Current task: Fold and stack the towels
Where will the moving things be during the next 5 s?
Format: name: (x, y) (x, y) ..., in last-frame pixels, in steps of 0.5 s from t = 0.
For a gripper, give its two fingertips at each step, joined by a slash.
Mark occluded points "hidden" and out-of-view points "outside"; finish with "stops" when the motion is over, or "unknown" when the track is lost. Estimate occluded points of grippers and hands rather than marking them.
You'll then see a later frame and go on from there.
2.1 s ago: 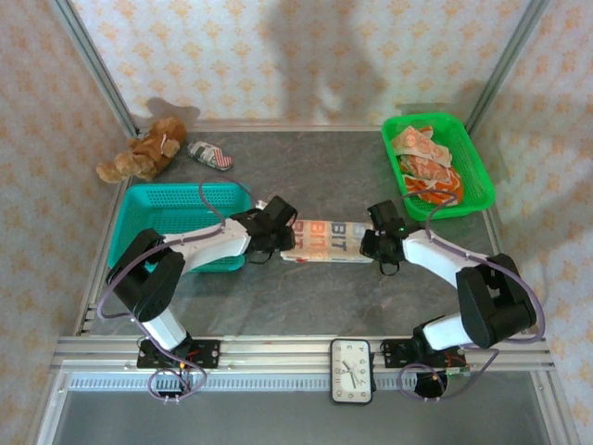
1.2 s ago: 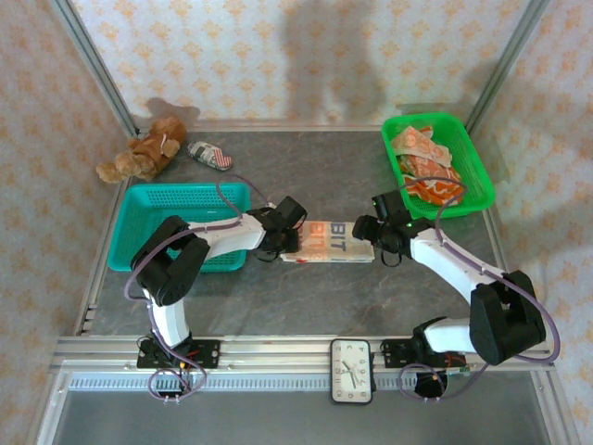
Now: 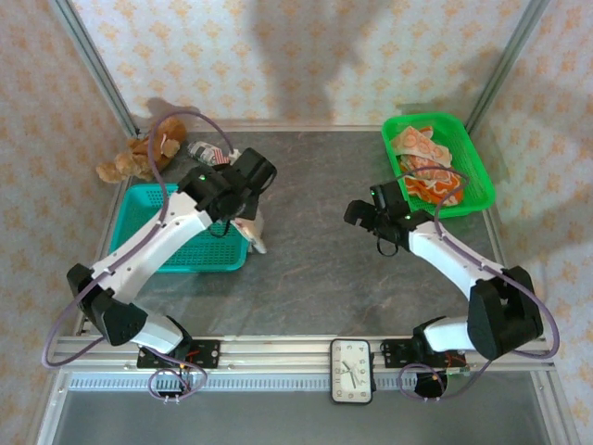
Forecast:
beige towel with lettering: (246, 221) (229, 214) (229, 220) (222, 223) (215, 226) (208, 228) (201, 229) (196, 230) stops
robot's left gripper: (235, 199)/(235, 199) (187, 198)/(187, 198) (190, 207)/(190, 207) (193, 210)/(193, 210) (190, 211)/(190, 211) (183, 207)/(183, 207) (181, 205)/(181, 205) (173, 204)/(188, 210) (175, 201)/(208, 205) (195, 203)/(231, 199) (199, 205)/(234, 200)
robot's right gripper: (353, 214)/(382, 226) (348, 213)/(377, 224) (348, 212)/(378, 223) (349, 211)/(378, 223) (349, 212)/(378, 223) (349, 212)/(378, 224) (349, 213)/(378, 225) (348, 212)/(378, 223) (365, 188)/(397, 200) (414, 158)/(434, 174) (406, 130)/(421, 140)

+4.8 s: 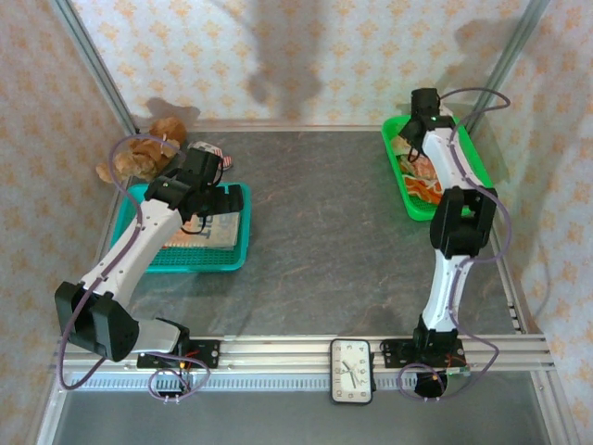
orange rabbit-pattern towel: (422, 153) (424, 144) (427, 134) (427, 121) (369, 159) (335, 180) (329, 188) (324, 193) stops
robot's left gripper: (198, 204)/(234, 200) (196, 208)/(231, 202) (196, 205)/(232, 200) (207, 201)/(242, 196) (211, 197)/(246, 192) (213, 189)/(247, 184) (212, 189)/(247, 184) (211, 195)/(245, 190) (246, 212)/(272, 210) (270, 214)/(291, 212) (257, 210)/(280, 209)
robot's right gripper: (412, 135)/(427, 146) (406, 146)/(414, 151) (424, 132)/(424, 132) (442, 83)/(443, 83) (390, 108)/(390, 108) (345, 142)/(345, 142) (337, 145)/(337, 145) (325, 135)/(340, 138) (345, 173)/(358, 176) (354, 236)/(363, 238) (351, 230)/(360, 233)

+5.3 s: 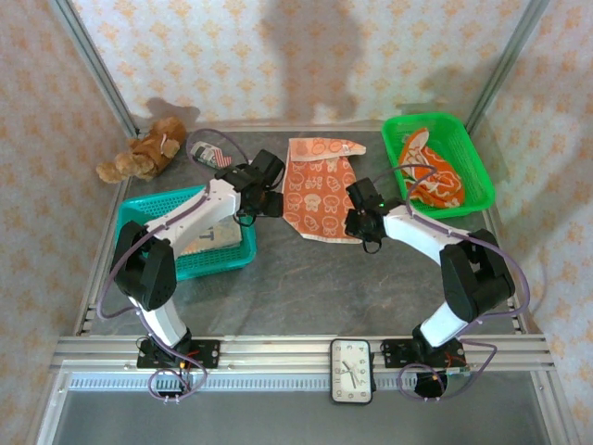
robot's left gripper: (251, 208)/(274, 209) (280, 210)/(298, 211) (275, 213)/(291, 212) (285, 211)/(285, 211) (292, 196)/(293, 196) (282, 208)/(295, 210) (271, 220)/(283, 220) (284, 214)/(288, 214) (269, 219)/(281, 219) (271, 232)/(281, 231) (274, 240)/(284, 238)
robot's right gripper: (353, 229)/(360, 231) (358, 230)/(364, 232) (357, 233)/(363, 235) (358, 234)/(358, 234) (364, 230)/(364, 230) (365, 235)/(365, 235) (364, 236)/(364, 236) (363, 237)/(363, 237) (362, 238)/(362, 238) (361, 239)/(368, 242) (360, 242)/(367, 244)

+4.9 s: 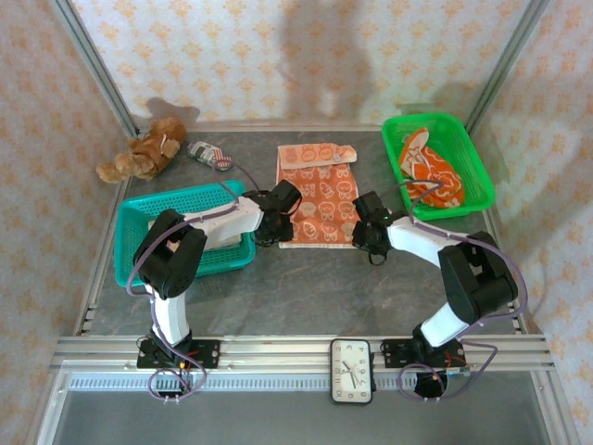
orange rabbit-pattern towel: (319, 196) (319, 196) (318, 191) (319, 174) (313, 156) (324, 140) (332, 168) (320, 196) (313, 200) (317, 193) (316, 209)
robot's left gripper: (274, 238)/(284, 236) (276, 245)/(282, 244) (279, 242)/(279, 242) (281, 172)/(281, 172) (266, 106)/(266, 106) (278, 90)/(278, 90) (271, 121)/(271, 121) (264, 133)/(264, 133) (274, 128)/(274, 128) (280, 138)/(280, 138) (274, 169)/(274, 169)
robot's right gripper: (360, 241)/(368, 244) (360, 243)/(366, 245) (357, 241)/(358, 241) (359, 177)/(359, 177) (374, 112)/(374, 112) (376, 79)/(376, 79) (394, 109)/(394, 109) (400, 129)/(400, 129) (364, 127)/(364, 127) (355, 135)/(355, 135) (360, 180)/(360, 180)

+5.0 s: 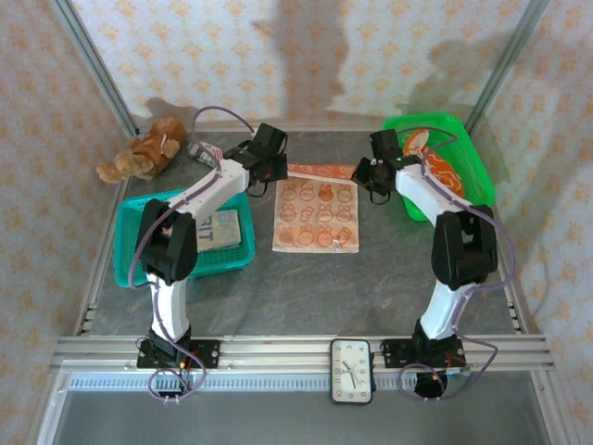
orange rabbit-pattern towel: (316, 209) (316, 214) (316, 215) (316, 217) (316, 218) (317, 219) (317, 220) (317, 220) (317, 222) (320, 233) (320, 233)
robot's left gripper: (274, 169)/(274, 169) (277, 202)/(277, 202) (273, 221)/(273, 221) (273, 221)/(273, 221) (274, 234)/(274, 234) (276, 237)/(276, 237) (267, 243)/(282, 244) (282, 227)/(291, 227) (283, 244)/(284, 244) (288, 248)/(288, 248) (286, 207)/(286, 207)
robot's right gripper: (360, 180)/(360, 181) (361, 206)/(361, 206) (360, 223)/(360, 223) (361, 222)/(361, 223) (360, 238)/(360, 239) (361, 246)/(361, 246) (358, 245)/(366, 249) (358, 237)/(362, 239) (353, 248)/(354, 248) (360, 251)/(360, 251) (352, 207)/(353, 207)

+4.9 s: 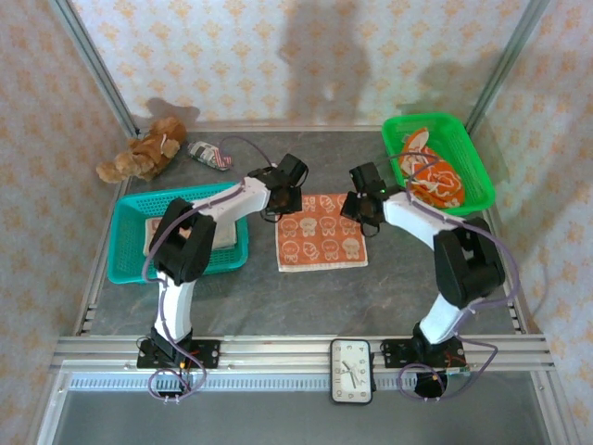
orange rabbit-pattern towel: (320, 233) (320, 233) (320, 233) (320, 233) (320, 233) (319, 231) (319, 229) (319, 232) (320, 241) stops
robot's left gripper: (288, 207)/(288, 207) (278, 202)/(278, 202) (275, 201)/(276, 201) (270, 197)/(279, 197) (274, 199)/(282, 199) (278, 198)/(279, 198) (276, 194)/(276, 194) (276, 204)/(276, 204) (275, 224)/(275, 224) (270, 233)/(291, 237) (272, 242)/(283, 242)
robot's right gripper: (353, 213)/(353, 213) (353, 194)/(353, 194) (355, 197)/(357, 198) (355, 192)/(361, 195) (351, 193)/(360, 196) (356, 195)/(357, 195) (357, 186)/(357, 186) (359, 200)/(360, 200) (363, 221)/(363, 221) (359, 226)/(375, 231) (357, 234)/(369, 238)

